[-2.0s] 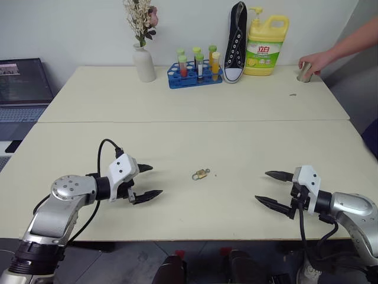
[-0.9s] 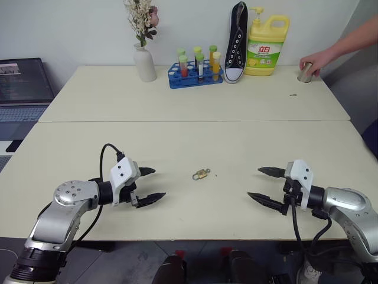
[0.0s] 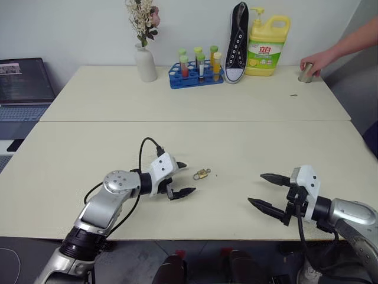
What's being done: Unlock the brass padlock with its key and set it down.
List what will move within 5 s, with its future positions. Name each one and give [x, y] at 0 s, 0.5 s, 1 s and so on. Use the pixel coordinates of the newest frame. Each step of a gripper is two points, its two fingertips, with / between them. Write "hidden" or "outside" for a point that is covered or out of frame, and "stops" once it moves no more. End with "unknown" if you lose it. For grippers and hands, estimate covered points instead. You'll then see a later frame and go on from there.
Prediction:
brass padlock: [200, 175] [200, 175] [200, 175] [201, 176] [200, 177] [203, 169] [201, 150] [199, 154] stops
small silver key: [207, 171] [207, 171] [207, 171] [209, 173] [209, 176] [213, 168] [212, 150] [210, 154] stops
left gripper: [187, 165]/[196, 188] [196, 163]/[204, 185] [203, 163]/[211, 184] [205, 168]/[210, 181] [205, 173]/[209, 181] [210, 164]/[211, 173] [210, 144]/[209, 154] [208, 148]/[207, 158] stops
right gripper: [260, 175]/[247, 198] [263, 182]/[249, 205] [263, 182]/[248, 205] [263, 181]/[248, 204] [263, 179]/[247, 202] [263, 177]/[247, 199] [256, 166]/[242, 189] [228, 150]/[217, 172] [215, 144]/[206, 165] [212, 145]/[203, 165] [210, 153]/[207, 157]

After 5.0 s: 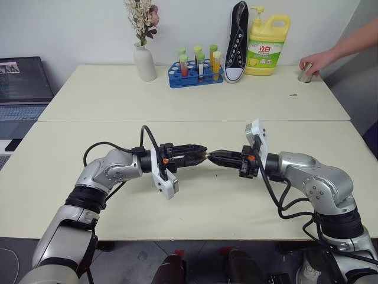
right gripper: [210, 153]/[207, 157] [209, 155]/[207, 158] [208, 156]/[207, 159] [209, 156]/[208, 159] [208, 156]/[207, 158] [208, 157]/[207, 159] [207, 158]/[206, 160] [217, 157]/[212, 172] [209, 151]/[202, 166] [201, 149]/[195, 162] [197, 154]/[194, 159]

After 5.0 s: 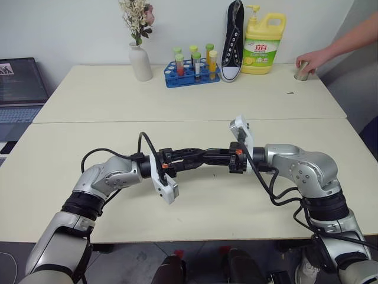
brass padlock: [197, 156] [198, 156] [205, 152] [205, 156] [205, 157] [206, 157] [207, 158] [209, 159] [209, 159] [210, 160] [210, 163]
small silver key: [209, 157] [209, 156] [217, 154] [216, 157] [217, 158] [217, 158] [218, 160] [217, 164] [217, 164] [218, 165] [219, 169]
left gripper: [206, 151]/[205, 161] [206, 150]/[209, 167] [201, 143]/[205, 168] [200, 150]/[199, 157] [202, 155]/[201, 158] [202, 154]/[201, 159] [206, 158]/[204, 162] [206, 156]/[205, 159] [210, 154]/[208, 158] [201, 156]/[200, 159] [185, 161]/[184, 167]
right gripper: [197, 154]/[194, 159] [197, 153]/[194, 158] [209, 150]/[206, 155] [210, 153]/[207, 159] [210, 153]/[208, 160] [210, 154]/[208, 160] [212, 155]/[210, 162] [211, 156]/[209, 162] [211, 156]/[209, 162] [213, 157]/[210, 164] [214, 162]/[210, 168]

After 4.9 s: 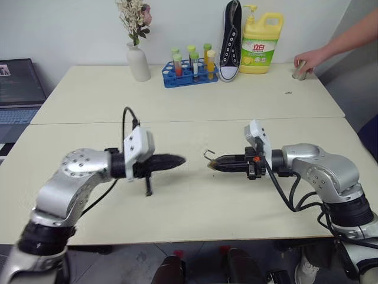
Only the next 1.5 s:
brass padlock: [211, 161] [207, 178] stops
small silver key: [219, 167] [215, 181] stops
left gripper: [185, 159]/[185, 161] [179, 180]/[179, 206] [178, 175]/[180, 208] [178, 165]/[184, 195]
right gripper: [214, 160]/[211, 166] [210, 175]/[207, 181] [214, 172]/[212, 182] [229, 161]/[225, 179]

